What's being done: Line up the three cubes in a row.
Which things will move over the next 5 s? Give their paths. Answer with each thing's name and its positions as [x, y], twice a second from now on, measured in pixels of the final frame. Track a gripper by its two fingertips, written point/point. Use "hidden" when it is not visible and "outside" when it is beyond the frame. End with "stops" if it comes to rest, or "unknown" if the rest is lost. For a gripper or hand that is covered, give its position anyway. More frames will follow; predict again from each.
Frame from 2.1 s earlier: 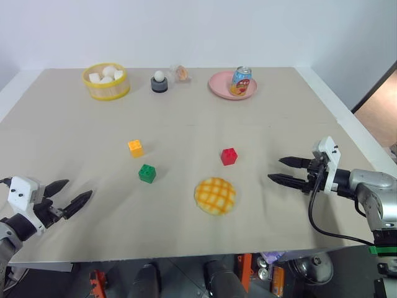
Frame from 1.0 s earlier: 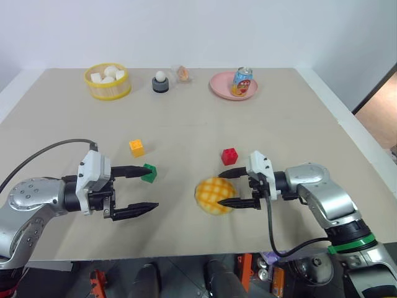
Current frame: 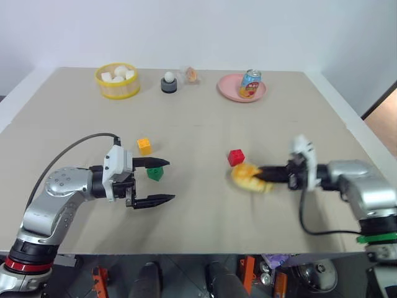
round golden crosshatched bread: [252, 178] [317, 135] [309, 145] [303, 148] stops
red cube: [236, 158] [233, 157] [231, 157] [228, 156] [230, 157] [230, 157] [229, 157] [229, 156] [227, 155] [227, 165] [219, 188]
green cube: [155, 172] [152, 173] [150, 173] stops
yellow cube: [145, 147] [141, 147] [139, 148] stops
left gripper: [170, 163]/[176, 196] [184, 163]/[187, 196] [183, 161]/[189, 193] [182, 160]/[190, 191] [178, 157]/[187, 187] [175, 157]/[185, 186] [174, 155]/[183, 184] [173, 153]/[184, 181] [168, 152]/[180, 179] [150, 155]/[163, 182] [138, 152]/[152, 182]
right gripper: [256, 168]/[253, 176] [322, 129]/[315, 133] [310, 129]/[299, 135] [299, 120]/[282, 128] [270, 141]/[255, 150] [250, 153]/[236, 162] [236, 158]/[222, 167] [232, 156]/[218, 164] [229, 155]/[220, 162] [227, 163]/[222, 175] [220, 183]/[216, 198]

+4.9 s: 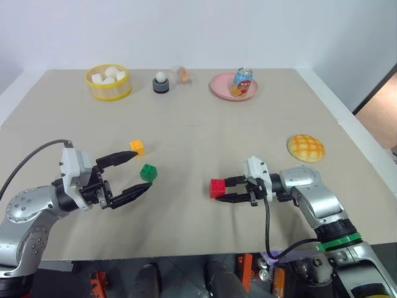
round golden crosshatched bread: [305, 148] [305, 148] [305, 148] [304, 148] [304, 148] [304, 148] [309, 149] hidden hidden [316, 151] [316, 151]
red cube: [218, 189] [226, 186] [222, 188] [221, 188] [221, 188] [221, 188] [224, 189] [225, 188] stops
green cube: [148, 173] [148, 173] [148, 173] [148, 173] [147, 173] [148, 173] [150, 173] [152, 172] [153, 172] [155, 170] [155, 168]
left gripper: [138, 153]/[152, 183] [136, 151]/[151, 181] [136, 150]/[150, 180] [131, 156]/[146, 184] [126, 163]/[142, 187] [124, 173]/[142, 193] [121, 177]/[142, 192] [130, 174]/[150, 188] [139, 171]/[159, 183] [148, 170]/[160, 178] [150, 169]/[159, 176]
right gripper: [218, 183]/[215, 199] [226, 182]/[223, 196] [223, 183]/[220, 197] [234, 170]/[231, 188] [245, 157]/[242, 178] [248, 128]/[244, 151] [221, 124]/[218, 149] [216, 132]/[214, 157] [211, 139]/[210, 166] [209, 142]/[208, 169] [210, 142]/[208, 169]

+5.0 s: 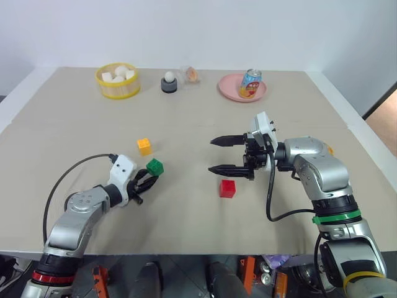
green cube: [155, 168] [174, 180] [187, 187] [189, 187] [192, 184] [192, 185] stops
left gripper: [150, 169]/[159, 176] [169, 178]/[174, 190] [183, 183]/[186, 197] [185, 183]/[187, 196] [189, 180]/[190, 193] [189, 181]/[190, 193] [187, 183]/[188, 195] [187, 184]/[188, 197] [189, 183]/[189, 196] [188, 177]/[187, 204] [153, 161]/[158, 186]
right gripper: [210, 142]/[208, 169] [216, 144]/[216, 171] [234, 147]/[236, 174] [239, 164]/[241, 194] [238, 163]/[240, 192] [236, 161]/[238, 190] [236, 159]/[237, 188] [236, 158]/[237, 187] [236, 158]/[236, 187] [235, 155]/[236, 184] [234, 153]/[234, 181]

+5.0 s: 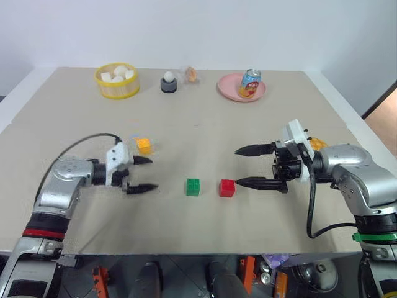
yellow cube: [144, 147] [145, 146] [147, 145] [151, 144] [152, 146] [151, 159] [152, 178] [155, 182] [158, 185] [161, 186] [162, 185]
left gripper: [153, 161]/[158, 186] [130, 160]/[145, 176] [128, 151]/[146, 165] [140, 141]/[157, 154] [148, 143]/[162, 152] [151, 156]/[160, 166] [156, 175]/[161, 188] [159, 178]/[164, 192] [161, 181]/[166, 196] [165, 182]/[169, 196] [166, 181]/[169, 195]
right gripper: [234, 153]/[234, 181] [229, 147]/[228, 176] [227, 145]/[225, 173] stops

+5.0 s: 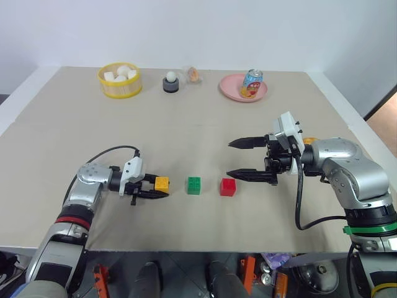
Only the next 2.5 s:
left gripper: [166, 181]/[169, 195] [166, 176]/[170, 189] [168, 175]/[170, 194] [170, 174]/[169, 199] [167, 166]/[168, 191] [172, 144]/[177, 168]

